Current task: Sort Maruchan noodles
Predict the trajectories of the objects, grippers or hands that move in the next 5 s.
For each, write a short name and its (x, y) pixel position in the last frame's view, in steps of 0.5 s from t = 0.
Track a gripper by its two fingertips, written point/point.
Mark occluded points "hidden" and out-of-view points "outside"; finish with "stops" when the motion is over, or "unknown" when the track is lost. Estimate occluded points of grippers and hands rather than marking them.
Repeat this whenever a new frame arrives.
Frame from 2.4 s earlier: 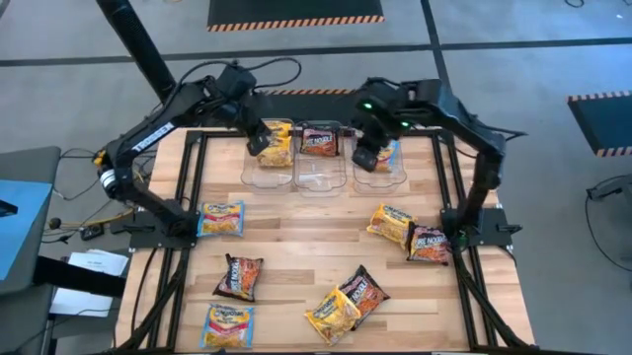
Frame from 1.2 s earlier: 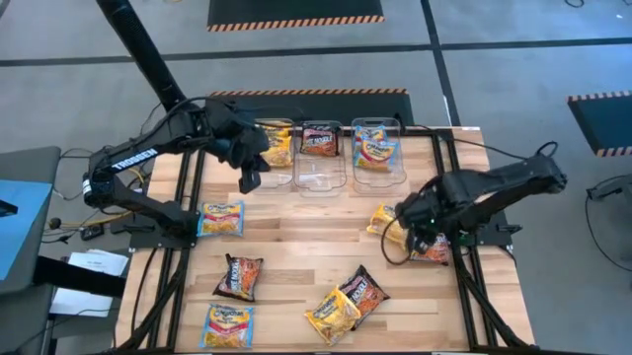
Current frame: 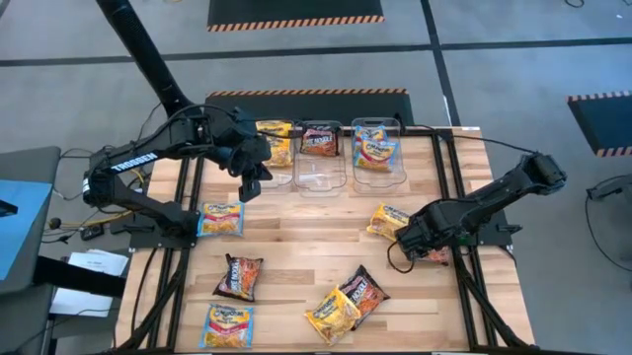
black fire noodle packet: (429, 246) (429, 247) (428, 247) (421, 238) (402, 204) (377, 157) (361, 129) (347, 117) (335, 117) (331, 122) (331, 122)
robot's left gripper: (272, 178)/(272, 178) (272, 178)/(272, 178) (272, 178)/(272, 178) (271, 176)/(271, 176) (270, 167)/(270, 167) (271, 144)/(271, 144) (265, 123)/(268, 129) (274, 92)/(280, 99) (297, 108)/(302, 112) (307, 116)/(312, 120) (314, 114)/(319, 118)
robot's right gripper: (425, 252)/(440, 245) (425, 252)/(435, 249) (431, 253)/(431, 252) (431, 245)/(431, 245) (403, 210)/(403, 210) (376, 159)/(376, 159) (369, 128)/(369, 128) (349, 119)/(350, 118) (339, 124)/(339, 124) (337, 131)/(337, 131) (335, 130)/(336, 130)

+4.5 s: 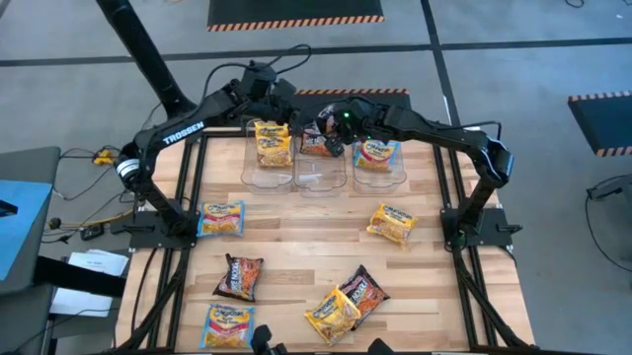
black fire noodle packet: (331, 122) (331, 122) (330, 124) (330, 125) (330, 125) (328, 129) (324, 136) (324, 137) (326, 138) stops
robot's left gripper: (307, 116)/(312, 120) (314, 114)/(319, 118) (317, 119)/(322, 123) (321, 123)/(325, 126) (323, 126)/(323, 126) (319, 128)/(319, 128) (319, 126)/(319, 126) (323, 121)/(323, 121) (325, 125)/(325, 125) (328, 127)/(328, 127) (322, 130)/(322, 130)
robot's right gripper: (337, 131)/(337, 131) (335, 130)/(336, 130) (334, 132)/(334, 132) (334, 133)/(334, 133) (334, 135)/(336, 133) (338, 134)/(345, 127) (348, 120)/(356, 113) stops

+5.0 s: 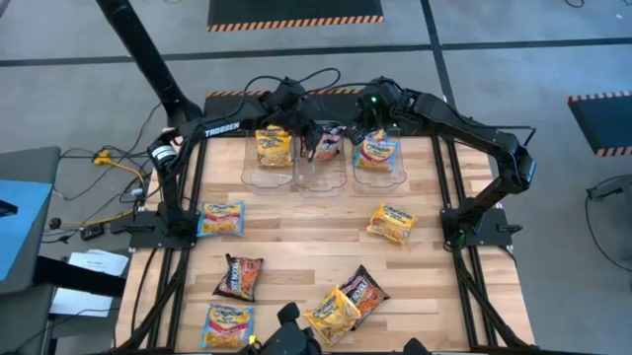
black fire noodle packet: (327, 142) (324, 147) (322, 156) stops
robot's left gripper: (322, 130)/(322, 130) (314, 133)/(314, 134) (306, 138)/(310, 143) (295, 140)/(299, 146) (281, 137)/(285, 143) (270, 138)/(274, 144) (264, 161)/(266, 169) (250, 174)/(252, 182) stops
robot's right gripper: (352, 122)/(361, 116) (352, 122)/(361, 115) (352, 122)/(361, 115) (350, 125)/(358, 118) (362, 141)/(369, 133) (380, 170)/(387, 162) (390, 201)/(396, 192) (395, 230)/(402, 219) (400, 244)/(409, 235) (393, 234)/(402, 224) (395, 235)/(403, 226)

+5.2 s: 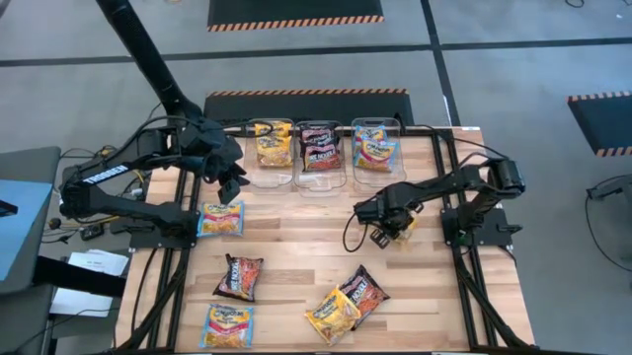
yellow Maruchan noodle packet: (392, 224) (393, 224) (372, 227) (352, 206) (344, 186) (336, 174) (328, 169) (322, 166) (320, 166) (317, 165) (302, 159)
robot's left gripper: (246, 174)/(249, 182) (245, 171)/(249, 179) (245, 177)/(249, 185) (283, 181)/(288, 185) (305, 170)/(310, 172) (307, 167)/(312, 168) (310, 162)/(315, 163) (313, 157)/(317, 158) (316, 158)/(318, 159) (317, 158)/(317, 158) (302, 149)/(302, 149)
robot's right gripper: (396, 235)/(402, 229) (396, 233)/(397, 233) (375, 238)/(375, 238) (353, 215)/(354, 215) (351, 191)/(352, 191) (344, 179)/(344, 179) (335, 175)/(335, 174) (327, 173)/(327, 173) (328, 172)/(328, 171) (330, 172)/(331, 167) (330, 168)/(335, 156)

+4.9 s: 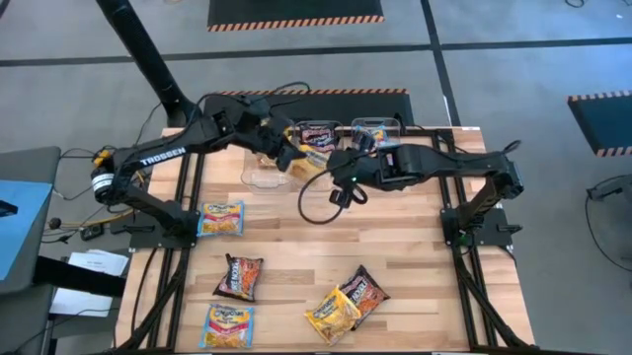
yellow Maruchan noodle packet: (307, 164) (279, 141) (263, 126) (273, 141) (274, 145) (275, 147) (274, 156) (272, 167) stops
robot's left gripper: (305, 154)/(305, 154) (275, 129)/(275, 129) (253, 115)/(253, 115) (264, 134)/(264, 134) (269, 138)/(269, 138) (271, 144)/(271, 144) (268, 142)/(270, 143) (258, 152)/(263, 153) (257, 145)/(262, 146) (267, 152)/(270, 154) (260, 148)/(264, 152)
robot's right gripper: (330, 171)/(335, 159) (328, 162)/(335, 150) (332, 149)/(338, 137) (341, 135)/(347, 124) (346, 132)/(353, 121) (348, 132)/(354, 121) (349, 132)/(356, 121) (349, 132)/(356, 121) (349, 132)/(356, 121) (349, 132)/(356, 121) (345, 145)/(351, 135)

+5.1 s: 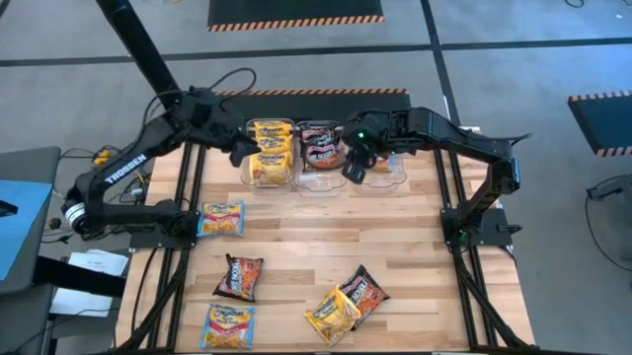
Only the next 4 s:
black fire noodle packet: (359, 297) (359, 297) (359, 297) (359, 297) (359, 297) (359, 297) (358, 293) (361, 284) (358, 262)
robot's left gripper: (258, 145)/(262, 150) (254, 152)/(257, 158) (257, 160)/(259, 166) (254, 166)/(256, 172) stops
robot's right gripper: (345, 155)/(351, 144) (354, 214)/(357, 198) (368, 258)/(368, 241) (369, 282)/(365, 266) (367, 291)/(361, 276) (365, 296)/(360, 282) (361, 285)/(360, 279) (366, 276)/(366, 275) (367, 254)/(367, 254)

